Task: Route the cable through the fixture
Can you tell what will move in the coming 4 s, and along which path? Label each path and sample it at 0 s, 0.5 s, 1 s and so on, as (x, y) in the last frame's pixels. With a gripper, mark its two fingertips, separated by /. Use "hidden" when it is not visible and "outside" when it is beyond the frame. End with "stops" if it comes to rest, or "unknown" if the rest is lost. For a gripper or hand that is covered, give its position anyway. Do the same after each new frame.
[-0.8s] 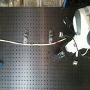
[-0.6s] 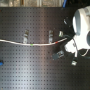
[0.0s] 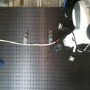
white cable with red and green marks: (34, 45) (34, 45) (34, 45) (35, 44) (36, 43) (37, 43) (36, 42) stops
robot gripper: (59, 38)/(60, 40) (60, 38)/(60, 40) (61, 37)/(62, 39) (63, 36)/(64, 38) (67, 36)/(68, 38) (72, 35)/(73, 37) (71, 35)/(72, 36) (69, 34)/(70, 36) (69, 34)/(70, 36)

